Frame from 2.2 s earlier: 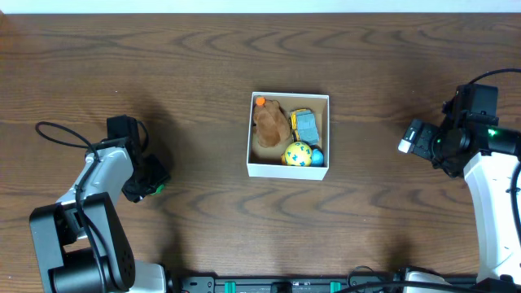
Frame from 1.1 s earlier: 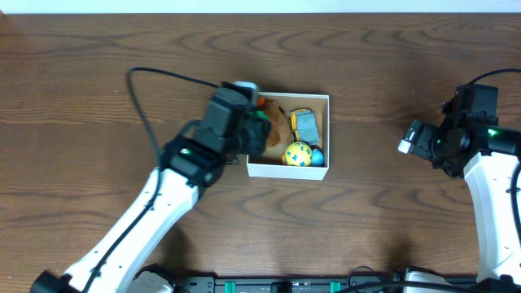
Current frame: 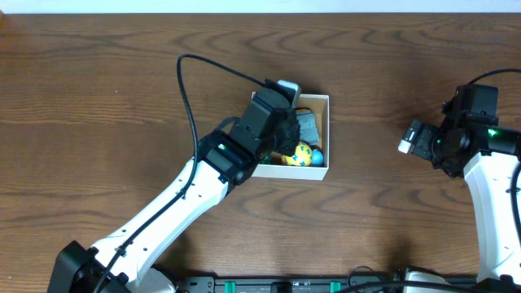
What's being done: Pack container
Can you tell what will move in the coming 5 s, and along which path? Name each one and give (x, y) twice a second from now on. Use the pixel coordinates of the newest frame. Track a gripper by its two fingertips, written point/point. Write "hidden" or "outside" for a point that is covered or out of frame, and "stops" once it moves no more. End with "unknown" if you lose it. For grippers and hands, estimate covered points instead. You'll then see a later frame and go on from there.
robot's left gripper: (290, 121)/(296, 123) (309, 144)/(310, 145) (304, 159)/(304, 159) (291, 135)/(299, 138) (280, 125)/(288, 127) (294, 142)/(302, 145) (297, 156)/(304, 158) (297, 149)/(304, 151) (281, 135)/(292, 138) (192, 99)/(231, 94) (143, 106)/(182, 93)
robot's right gripper: (405, 141)/(444, 159) (405, 141)/(444, 159) (405, 141)/(444, 159) (405, 141)/(444, 159) (405, 141)/(444, 159) (405, 141)/(444, 159) (405, 141)/(444, 159) (405, 141)/(444, 159) (405, 141)/(444, 159) (385, 117)/(427, 128) (386, 93)/(431, 100)

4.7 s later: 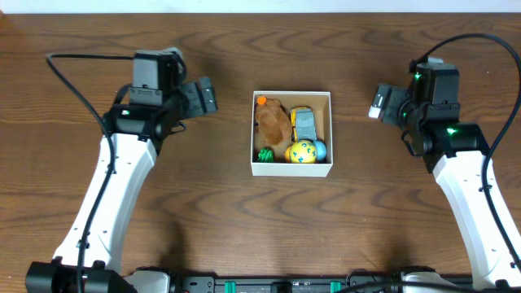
robot's left gripper: (173, 98)/(212, 90) (130, 104)/(172, 91) (125, 166)/(169, 157) (126, 176)/(171, 167) (128, 180)/(172, 172) (128, 181)/(172, 172) (128, 181)/(172, 172) (128, 181)/(172, 172) (128, 181)/(172, 172) (131, 196)/(176, 190) (131, 164)/(180, 168)
robot's right gripper: (379, 93)/(421, 102) (397, 102)/(445, 110) (400, 164)/(449, 172) (396, 171)/(443, 179) (395, 174)/(442, 182) (383, 170)/(431, 166) (376, 163)/(423, 158) (375, 166)/(419, 161) stops

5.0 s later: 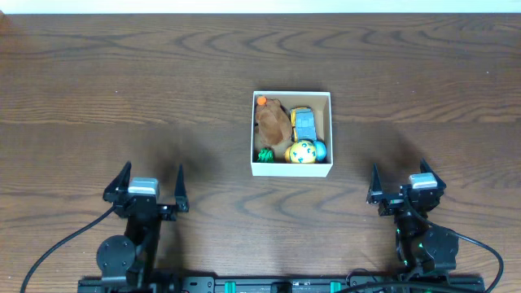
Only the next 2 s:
robot's left gripper: (131, 164)/(180, 168) (140, 161)/(185, 166) stops

